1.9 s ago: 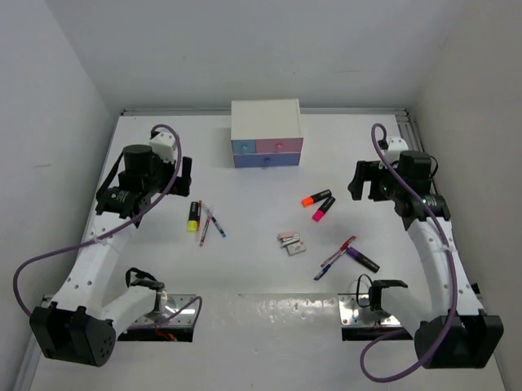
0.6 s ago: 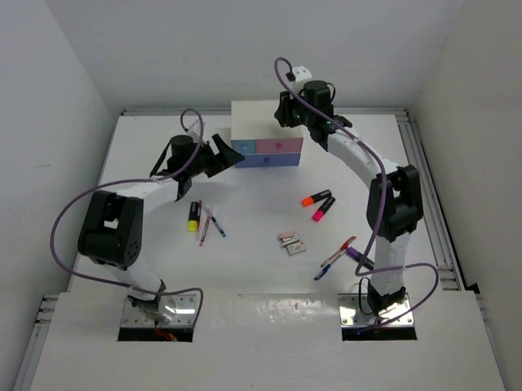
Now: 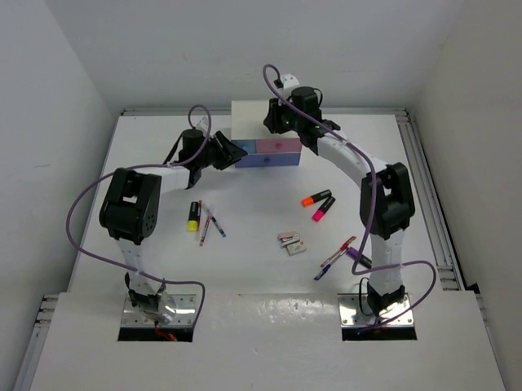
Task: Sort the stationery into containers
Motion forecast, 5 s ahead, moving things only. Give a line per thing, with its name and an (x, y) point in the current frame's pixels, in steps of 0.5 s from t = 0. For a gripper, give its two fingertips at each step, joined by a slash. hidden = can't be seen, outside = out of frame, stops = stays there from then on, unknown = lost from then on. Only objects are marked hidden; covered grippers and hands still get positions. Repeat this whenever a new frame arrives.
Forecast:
light blue drawer: (244, 147) (244, 147) (244, 147) (244, 147) (244, 152) (245, 158) stops
robot's left gripper: (241, 158)/(247, 153) (244, 152)/(248, 147) (246, 151)/(248, 148) (246, 151)/(248, 149) (245, 167)/(247, 164) (246, 176)/(248, 174) (246, 181)/(248, 179) (241, 195)/(255, 184) (183, 153)/(203, 149) (155, 164)/(178, 164) (157, 171)/(179, 171)
robot's right gripper: (265, 121)/(271, 119) (263, 128)/(268, 127) (260, 132)/(264, 131) (259, 133)/(263, 131) (259, 133)/(262, 132) (259, 133)/(263, 131) (260, 132)/(264, 131) (261, 132)/(266, 130) (284, 142)/(305, 128) (301, 230)/(307, 221) (290, 232)/(296, 224)

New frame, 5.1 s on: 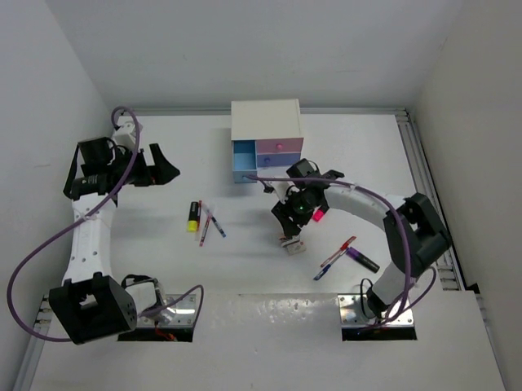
pink mini stapler: (289, 239) (288, 238) (288, 236) (289, 231) (269, 214) (253, 220) (248, 222) (248, 223) (249, 222) hidden (237, 149)
robot's left gripper: (156, 172)/(179, 171) (151, 173)/(174, 170) (146, 177)/(169, 173) (146, 176)/(169, 174) (182, 170)/(194, 196) (237, 196)/(228, 222) (252, 213)/(240, 232) (254, 219)/(247, 229) (253, 215)/(249, 223) (250, 144)/(254, 152) (236, 143)/(242, 146)
robot's right gripper: (286, 235)/(294, 224) (284, 242)/(296, 228) (287, 242)/(293, 237) (298, 238)/(299, 237) (279, 223)/(279, 222) (261, 232)/(262, 231) (260, 233)/(260, 233) (258, 232)/(258, 232) (258, 227)/(260, 226) (293, 181)/(302, 183) (300, 187)/(310, 189)

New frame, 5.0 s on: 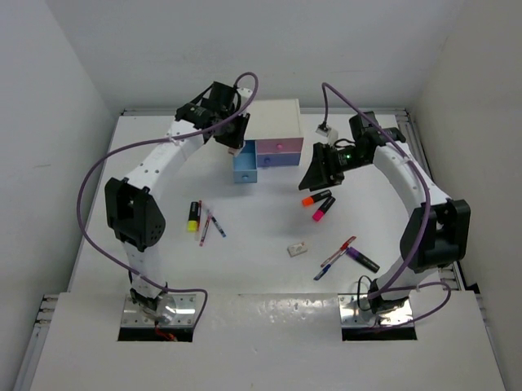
pink mini stapler: (237, 148) (241, 152) (242, 157) (242, 158) (243, 160) (244, 159) stops
robot's left gripper: (236, 142)/(242, 145) (239, 147)/(246, 149) (242, 151)/(249, 152) (243, 155)/(249, 157) (244, 155)/(250, 157) (245, 154)/(251, 155) (244, 152)/(254, 155) (244, 143)/(252, 146) (235, 133)/(256, 146) (213, 151)/(229, 163) (205, 154)/(219, 163)
robot's right gripper: (300, 187)/(309, 189) (303, 189)/(312, 192) (306, 189)/(315, 191) (307, 189)/(316, 192) (309, 190)/(318, 193) (310, 191)/(319, 194) (310, 191)/(319, 194) (311, 193)/(320, 195) (307, 242)/(315, 230) (301, 258)/(305, 236) (297, 258)/(296, 236)

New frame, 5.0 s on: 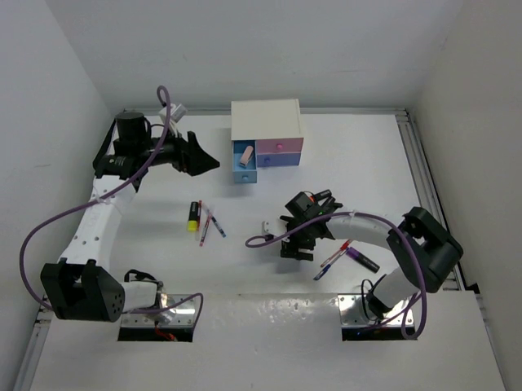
light blue drawer: (245, 161) (245, 161) (245, 161) (245, 161) (245, 161) (245, 161) (245, 160) (244, 156) (244, 149) hidden hidden
small white staple box: hidden hidden (240, 145) hidden (237, 165) (237, 165) hidden hidden hidden hidden hidden
robot's left gripper: (204, 154)/(219, 163) (193, 152)/(209, 159) (184, 156)/(203, 160) (182, 157)/(201, 160) (189, 157)/(206, 163) (237, 184)/(237, 184) (247, 182)/(247, 182) (251, 164)/(251, 164) (253, 156)/(253, 156) (251, 146)/(251, 146) (247, 142)/(258, 149)
robot's right gripper: (297, 258)/(296, 236) (282, 221)/(283, 214) (239, 141)/(244, 136) (244, 147)/(249, 144) (242, 144)/(252, 138) (311, 123)/(321, 122) (321, 145)/(331, 144) (319, 152)/(328, 152) (317, 166)/(326, 165) (314, 178)/(323, 178) (311, 175)/(321, 174)

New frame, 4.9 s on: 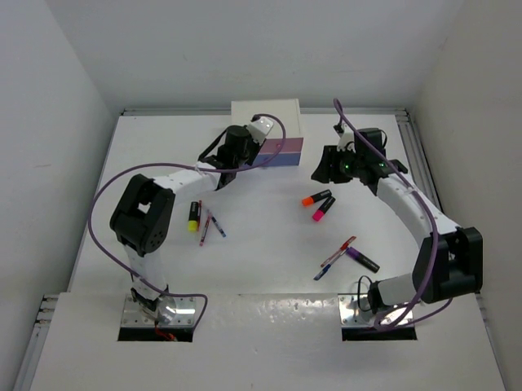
pink drawer: (279, 146) (279, 146) (279, 146) (279, 146) (279, 146) (279, 146) (278, 148) (279, 157) (282, 163) stops
robot's left gripper: (249, 143)/(255, 147) (241, 113)/(256, 119) (240, 118)/(256, 122) (242, 126)/(257, 129) (242, 128)/(256, 131) (239, 127)/(254, 130) (239, 127)/(254, 130) (239, 128)/(253, 131) (237, 129)/(253, 132) (215, 118)/(233, 122) (180, 205)/(198, 208)
robot's right gripper: (312, 176)/(322, 175) (306, 159)/(316, 162) (285, 149)/(295, 150) (279, 152)/(289, 153) (276, 145)/(286, 146) (275, 145)/(282, 145) (277, 146)/(281, 147) (278, 165)/(282, 165) (276, 181)/(289, 180) (270, 188)/(289, 182) (327, 206)/(344, 205)

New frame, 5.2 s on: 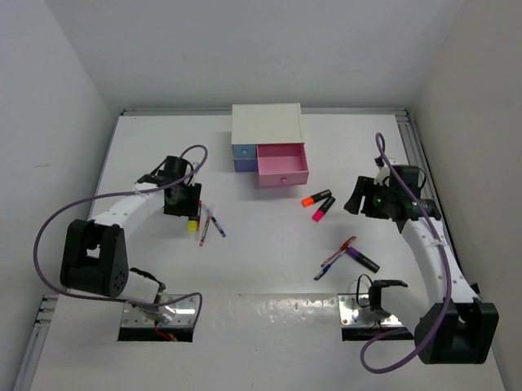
yellow highlighter: (193, 217) (189, 215) (184, 190) (214, 148) (267, 140) (278, 155) (280, 168) stops
purple highlighter: (363, 260) (363, 260) (363, 260) (363, 260) (363, 260) (363, 260) (363, 260) (363, 260) (363, 257) (333, 215) (284, 157)
robot's left gripper: (181, 214)/(196, 216) (182, 215)/(194, 216) (179, 213)/(187, 214) (215, 121)/(221, 128) (274, 144)/(277, 150) (279, 152)/(282, 158) (282, 137)/(291, 151) (236, 104)/(249, 115) (222, 115)/(235, 123) (220, 124)/(233, 132) (214, 134)/(225, 139)
robot's right gripper: (345, 206)/(363, 209) (351, 209)/(367, 213) (352, 210)/(368, 215) (353, 215)/(368, 218) (362, 216)/(374, 214) (367, 242)/(378, 236) (372, 249)/(378, 242) (359, 264)/(367, 253) (360, 262)/(363, 257) (340, 170)/(344, 163) (282, 158)/(283, 151)

